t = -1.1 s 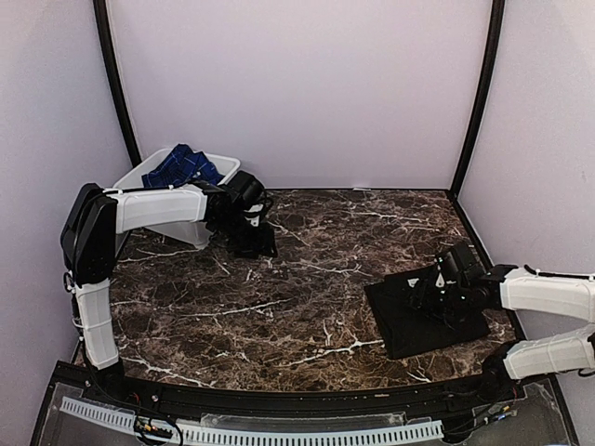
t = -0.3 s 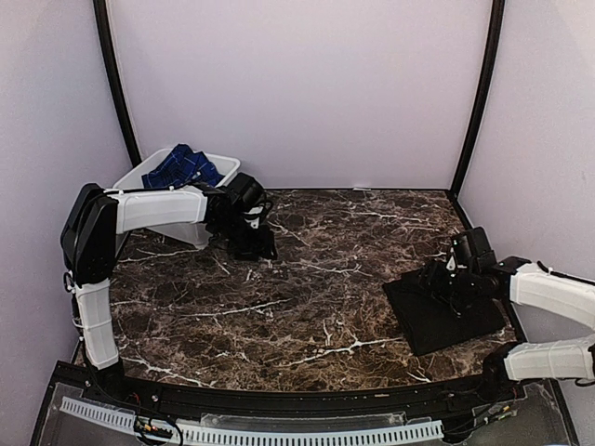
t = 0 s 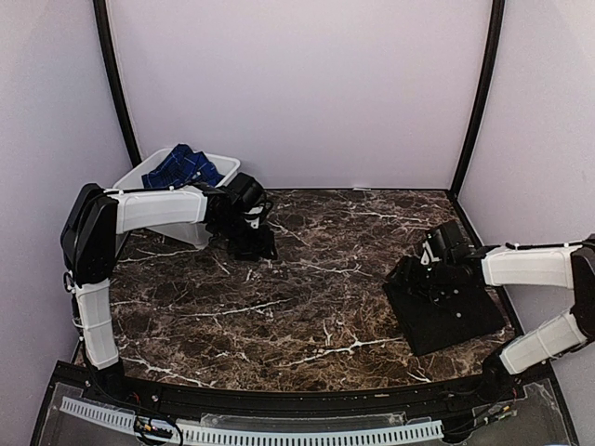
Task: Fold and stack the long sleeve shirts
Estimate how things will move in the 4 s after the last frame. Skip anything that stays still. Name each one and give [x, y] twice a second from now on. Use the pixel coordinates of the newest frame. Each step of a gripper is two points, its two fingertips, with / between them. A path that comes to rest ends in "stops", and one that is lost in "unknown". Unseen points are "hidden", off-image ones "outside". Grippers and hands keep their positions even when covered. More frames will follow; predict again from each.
folded black shirt: [443, 308] [443, 308] [461, 312] stops
robot's left gripper: [259, 260]/[276, 258] [258, 260]/[276, 258] [258, 260]/[276, 258] [255, 246]/[276, 244] [232, 186]/[266, 179] [197, 176]/[232, 169] [195, 181]/[230, 174] stops
robot's right gripper: [387, 277]/[407, 290] [374, 272]/[392, 284] [397, 269]/[414, 283] [384, 249]/[409, 260] [377, 176]/[408, 186] [387, 159]/[418, 167] [407, 165]/[441, 173] stops

